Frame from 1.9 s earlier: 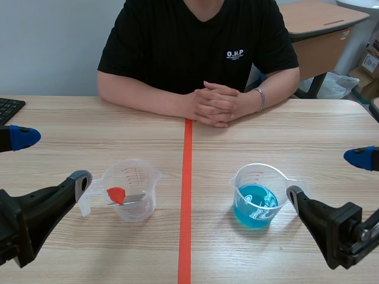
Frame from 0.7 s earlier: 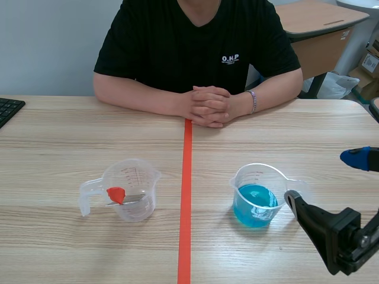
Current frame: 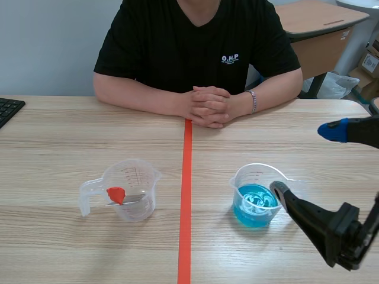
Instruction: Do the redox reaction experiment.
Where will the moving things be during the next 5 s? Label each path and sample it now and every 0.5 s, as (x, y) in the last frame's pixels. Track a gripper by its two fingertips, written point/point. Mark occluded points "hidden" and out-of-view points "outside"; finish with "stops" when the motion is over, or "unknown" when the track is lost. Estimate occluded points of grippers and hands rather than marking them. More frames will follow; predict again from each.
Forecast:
metal plate with red handle: (124, 198) (124, 198) (124, 198) (124, 198) (125, 197) (129, 188) (139, 166) (138, 139) (169, 128) (221, 127) (274, 125)
robot's right gripper: (274, 189)/(316, 136) (197, 216)/(231, 146) (126, 236)/(160, 153) (100, 221)/(134, 151) (110, 198)/(133, 152) (120, 180)/(126, 168) (137, 144)/(138, 142) (120, 101)/(121, 99) (176, 59)/(177, 57) (262, 65)/(263, 63) (311, 80)/(312, 78)

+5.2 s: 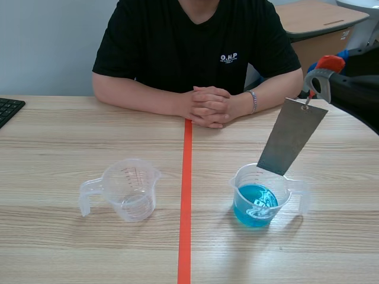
metal plate with red handle: (296, 125) (292, 132) stops
robot's left gripper: outside outside outside outside (44, 182)/(44, 182) (124, 158)/(124, 158) (194, 154)/(194, 154) (217, 159)/(217, 159) (238, 168)/(238, 168) (235, 165)/(235, 165) (235, 166)/(235, 166)
robot's right gripper: (312, 81)/(313, 79) (307, 87)/(308, 85) (303, 90)/(304, 88) stops

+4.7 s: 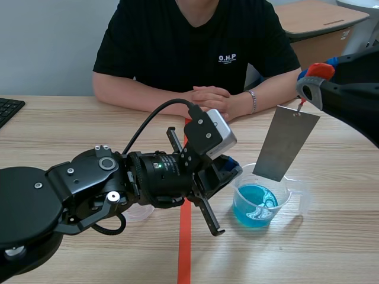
metal plate with red handle: (290, 131) (290, 131) (290, 131) (290, 132) (290, 132) (291, 130) (288, 143) (270, 163) (265, 171) (262, 177) (262, 177)
robot's left gripper: (235, 165)/(235, 165) (235, 166)/(235, 166) (235, 166)/(235, 166) (233, 167)/(233, 167) (178, 175)/(178, 175) (81, 208)/(81, 208) (0, 256)/(0, 256) outside outside stops
robot's right gripper: (303, 88)/(304, 86) (303, 88)/(304, 86) (303, 88)/(304, 86) (303, 90)/(304, 88) (303, 89)/(304, 87) (304, 92)/(305, 90) (296, 107)/(296, 105) (274, 132)/(275, 130) (263, 151)/(263, 149) stops

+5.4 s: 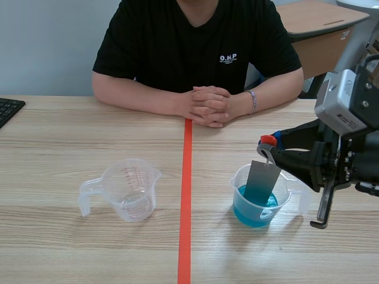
metal plate with red handle: (262, 177) (267, 176) (271, 171) (275, 148) (278, 130) (281, 121) stops
robot's left gripper: outside outside outside outside outside outside outside (61, 212)/(61, 212) (134, 180)/(134, 180) (179, 160)/(179, 160) (209, 166)/(209, 166)
robot's right gripper: (262, 152)/(263, 150) (262, 152)/(263, 150) (276, 141)/(276, 139) (280, 114)/(281, 112) (290, 83)/(291, 81) (294, 74)/(295, 72) stops

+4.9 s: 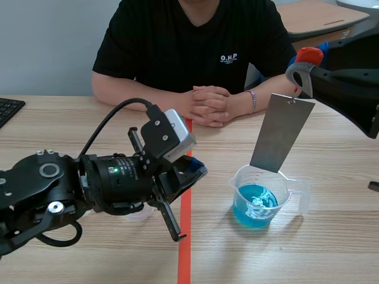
metal plate with red handle: (282, 121) (282, 121) (282, 121) (282, 121) (282, 121) (282, 121) (282, 121) (283, 121) (283, 128) (281, 149) (275, 161)
robot's left gripper: (200, 167)/(200, 167) (227, 166)/(227, 166) (224, 159)/(224, 159) (227, 162)/(227, 162) (227, 162)/(227, 162) (227, 162)/(227, 162) (221, 163)/(221, 163) (169, 186)/(169, 186) (64, 249)/(64, 249) outside outside
robot's right gripper: (294, 75)/(295, 73) (294, 75)/(295, 73) (294, 75)/(295, 73) (294, 75)/(295, 73) (294, 75)/(295, 73) (294, 75)/(295, 73) (294, 75)/(295, 73) (294, 75)/(295, 73) (298, 83)/(299, 81) (291, 112)/(292, 110) (278, 135)/(278, 133)

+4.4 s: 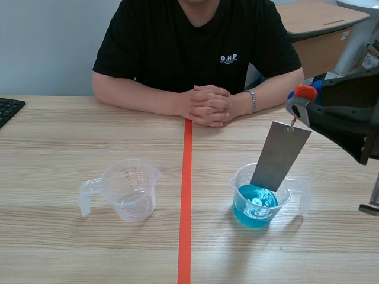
metal plate with red handle: (282, 146) (276, 158) (270, 171) (267, 177) (267, 177) (267, 178) (267, 178) (268, 177) (272, 169) (274, 153) (283, 138)
robot's right gripper: (292, 108)/(293, 106) (280, 130)/(281, 128) (272, 151)/(272, 150) (269, 155)/(270, 154) (269, 155)/(270, 154) (269, 155)/(270, 154) (269, 155)/(269, 153) (273, 151)/(273, 149) (280, 142)/(280, 140) (286, 117)/(286, 116) (296, 99)/(297, 97)

